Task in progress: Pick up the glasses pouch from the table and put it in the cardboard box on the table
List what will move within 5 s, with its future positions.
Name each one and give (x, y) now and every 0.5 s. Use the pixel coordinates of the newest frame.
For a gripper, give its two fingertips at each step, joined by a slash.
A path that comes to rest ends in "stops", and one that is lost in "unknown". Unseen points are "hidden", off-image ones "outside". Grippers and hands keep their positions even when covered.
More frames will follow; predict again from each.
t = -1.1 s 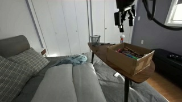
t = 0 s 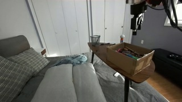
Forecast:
gripper: (139, 30)/(135, 35) (146, 35)/(143, 39) (145, 35)/(142, 39) (151, 38)/(151, 43) (154, 42)/(154, 46) (149, 42)/(151, 45) (139, 42)/(139, 45) (136, 46)/(136, 49) (133, 49)/(134, 52) (133, 50)/(134, 53) (137, 42)/(137, 45)

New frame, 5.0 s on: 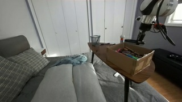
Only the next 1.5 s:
black glasses pouch: (135, 42) (134, 31) (132, 37) (130, 44)
gripper: (137, 42)/(137, 45) (136, 31)/(138, 34) (130, 35)/(134, 38) (131, 45)/(136, 48)

